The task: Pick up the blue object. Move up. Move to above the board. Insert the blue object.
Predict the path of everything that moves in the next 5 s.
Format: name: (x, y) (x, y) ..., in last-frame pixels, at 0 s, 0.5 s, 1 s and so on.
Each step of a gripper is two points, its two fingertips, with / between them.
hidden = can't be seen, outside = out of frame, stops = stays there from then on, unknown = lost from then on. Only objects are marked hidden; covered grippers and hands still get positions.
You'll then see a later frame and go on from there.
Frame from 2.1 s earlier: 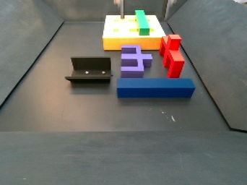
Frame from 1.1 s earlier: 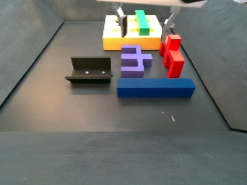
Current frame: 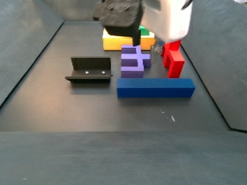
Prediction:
long blue block: (156, 88) (156, 88) (156, 88) (156, 88) (156, 88) (157, 89) (157, 89) (157, 89) (160, 83) (167, 54) hidden
gripper: (136, 44)/(153, 60) (149, 55)/(158, 73) (148, 66)/(154, 85) (151, 74)/(158, 94) (152, 79)/(158, 99) (153, 84)/(156, 93) (154, 84)/(157, 93) (153, 83)/(156, 92) (154, 81)/(157, 90) (161, 51)/(166, 60) outside

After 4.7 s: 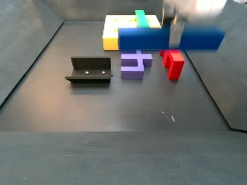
long blue block: (171, 38) hidden hidden hidden hidden hidden hidden hidden (124, 7) (124, 15) (125, 21)
gripper: (166, 32)/(172, 40) outside outside outside outside outside outside outside (117, 1)/(126, 1) (118, 14)/(127, 14) (119, 21)/(128, 20)

